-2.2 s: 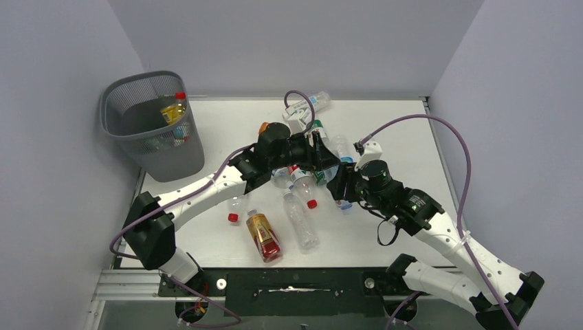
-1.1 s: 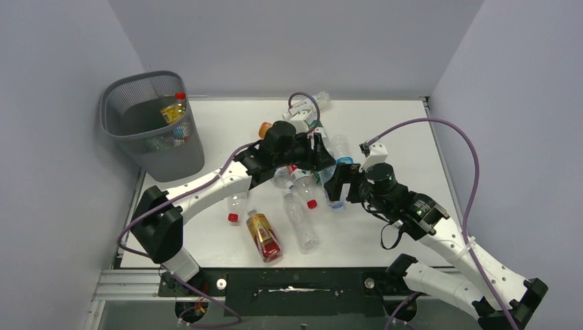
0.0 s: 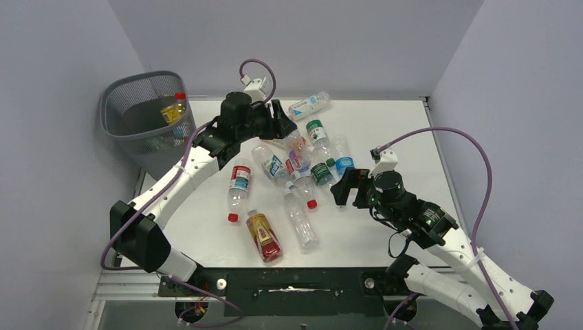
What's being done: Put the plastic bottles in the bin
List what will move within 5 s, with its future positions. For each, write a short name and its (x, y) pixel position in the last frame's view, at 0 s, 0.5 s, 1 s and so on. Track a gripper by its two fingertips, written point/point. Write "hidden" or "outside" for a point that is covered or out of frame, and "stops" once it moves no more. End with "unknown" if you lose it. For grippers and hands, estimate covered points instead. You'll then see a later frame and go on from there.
clear bottle with purple and red label: (297, 151) (293, 148) (271, 132) (206, 97) (157, 92) (148, 116) (153, 142) hidden (153, 142) stops
robot's left gripper: (282, 125)/(295, 125) (281, 124)/(293, 125) (260, 111)/(273, 110) (170, 70)/(185, 65) (112, 71)/(129, 62) (102, 83)/(129, 68) (141, 79)/(168, 67) (218, 84)/(246, 82) (246, 105)/(273, 107) (258, 126)/(283, 129) (279, 127)/(302, 131)
robot's right gripper: (332, 188)/(360, 187) (332, 190)/(359, 189) (331, 190)/(359, 189) (327, 192)/(354, 191) (323, 192)/(350, 192) (321, 194)/(347, 193) (318, 194)/(344, 193) (318, 195)/(343, 194) (318, 198)/(344, 197) (317, 204)/(341, 203) (320, 201)/(343, 200)

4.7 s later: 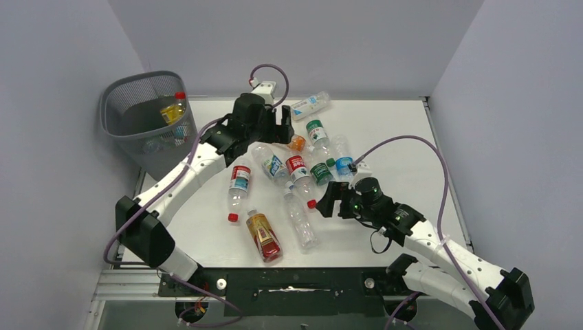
green-label bottle with white cap: (322, 175) (322, 175) (322, 175) (322, 175) (322, 175) (322, 175) (322, 175) (322, 175) (323, 173) (324, 161) (325, 151)
green-label bottle with green cap: (321, 141) (321, 141) (321, 141) (321, 141) (321, 141) (321, 141) (321, 141) (321, 141) (329, 137) (338, 134) (340, 135)
robot's left gripper: (269, 128)/(293, 132) (283, 123)/(306, 127) (292, 125)/(315, 130) (292, 130)/(315, 134) (289, 134)/(312, 139) (285, 146)/(307, 152) (283, 147)/(305, 152) (284, 149)/(306, 154) (287, 149)/(308, 153) (291, 149)/(313, 153) (299, 151)/(319, 151)
robot's right gripper: (317, 205)/(340, 204) (323, 200)/(345, 200) (331, 197)/(351, 198) (333, 199)/(354, 200) (334, 201)/(354, 203) (340, 197)/(362, 202) (336, 192)/(353, 194) (329, 204)/(344, 203) (333, 203)/(341, 202) (333, 195)/(342, 193) (335, 185)/(344, 184)

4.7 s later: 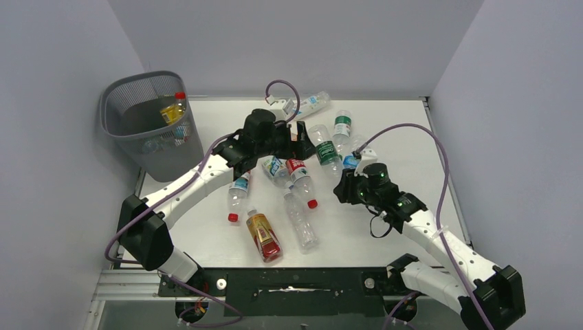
green-label bottle with white cap: (328, 155) (323, 148) (317, 147) (314, 149) (314, 149) (311, 148) (305, 145) (295, 137) (272, 119) (170, 78) (133, 77)
robot's left gripper: (295, 147)/(316, 150) (301, 157)/(319, 154) (305, 155)/(317, 148) (303, 151)/(315, 144) (302, 149)/(314, 142) (304, 156)/(318, 149) (307, 156)/(319, 149) (310, 153)/(318, 151) (274, 120)/(282, 117) (174, 75)/(183, 68) (126, 74)/(138, 65)
robot's right gripper: (336, 190)/(344, 189) (333, 185)/(342, 183) (325, 185)/(334, 183) (323, 186)/(332, 184) (323, 186)/(332, 184) (322, 186)/(331, 184) (315, 190)/(323, 187) (307, 192)/(329, 184) (310, 190)/(333, 183) (310, 191)/(333, 184) (308, 196)/(332, 189)

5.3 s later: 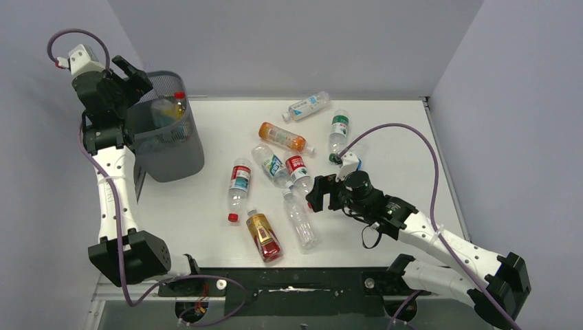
green-label bottle with white cap: (162, 114) (164, 126) (159, 130) stops
clear bottle with bright blue label: (352, 162) (352, 162) (352, 162) (351, 162) (350, 162) (347, 158) (348, 158) (350, 158) (351, 159) (355, 179) (354, 184)
robot's left gripper: (120, 88)/(143, 73) (160, 72)/(186, 62) (250, 101)/(274, 103) (282, 161)/(304, 168) (289, 174)/(311, 184) (289, 169)/(312, 177) (290, 173)/(312, 179) (291, 174)/(314, 180) (294, 175)/(316, 182) (304, 179)/(325, 187) (315, 184)/(335, 193)
robot's right gripper: (307, 197)/(330, 189) (310, 195)/(335, 189) (346, 173)/(372, 178) (356, 169)/(380, 176) (351, 163)/(373, 171) (347, 156)/(368, 164) (347, 153)/(368, 160) (346, 148)/(367, 156) (346, 149)/(361, 155) (350, 169)/(364, 174) (348, 172)/(362, 175)

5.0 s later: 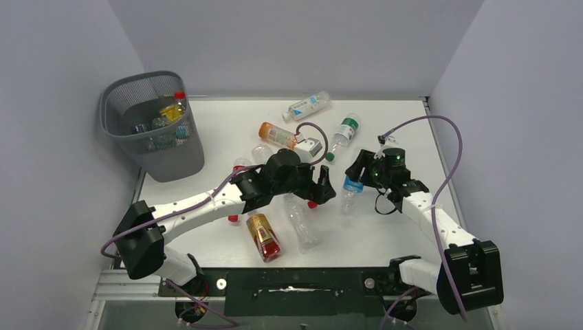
clear bottle with bright blue label: (353, 184) (349, 181) (343, 177) (338, 178) (336, 176) (333, 174) (276, 119) (195, 69) (128, 73) (153, 109) (152, 110)
robot's left gripper: (315, 184)/(335, 194) (323, 189)/(341, 200) (324, 190)/(343, 202) (323, 183)/(343, 195) (324, 183)/(338, 190) (321, 180)/(334, 187) (279, 139)/(292, 142) (193, 82)/(210, 78) (121, 89)/(141, 76) (127, 96)/(150, 80) (199, 90)/(224, 84)
robot's right gripper: (347, 172)/(361, 175) (341, 171)/(355, 174) (332, 166)/(345, 169) (327, 168)/(339, 171) (325, 166)/(337, 169) (322, 162)/(342, 165) (339, 154)/(360, 158) (334, 164)/(355, 169) (329, 166)/(349, 171) (328, 166)/(348, 171) (339, 154)/(361, 160)

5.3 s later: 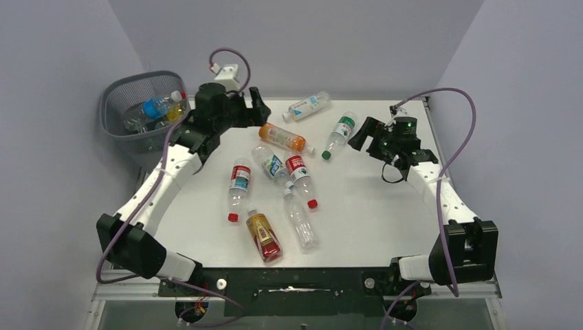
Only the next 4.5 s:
green-label bottle with green cap: (340, 135) (341, 135) (341, 135) (341, 135) (341, 135) (341, 134) (334, 122) (326, 108) (305, 80) (255, 51)
robot's left gripper: (246, 110)/(270, 111) (294, 132)/(315, 140) (330, 130)/(349, 142) (329, 131)/(348, 142) (329, 137)/(347, 148) (330, 139)/(342, 146) (327, 138)/(338, 144) (320, 117)/(333, 124) (294, 89)/(309, 95) (244, 67)/(262, 70)
robot's right gripper: (349, 142)/(371, 151) (354, 155)/(377, 163) (356, 160)/(379, 168) (355, 162)/(378, 169) (354, 166)/(376, 174) (353, 167)/(375, 174) (353, 168)/(375, 175) (354, 169)/(376, 176) (352, 170)/(374, 177) (348, 173)/(370, 180)

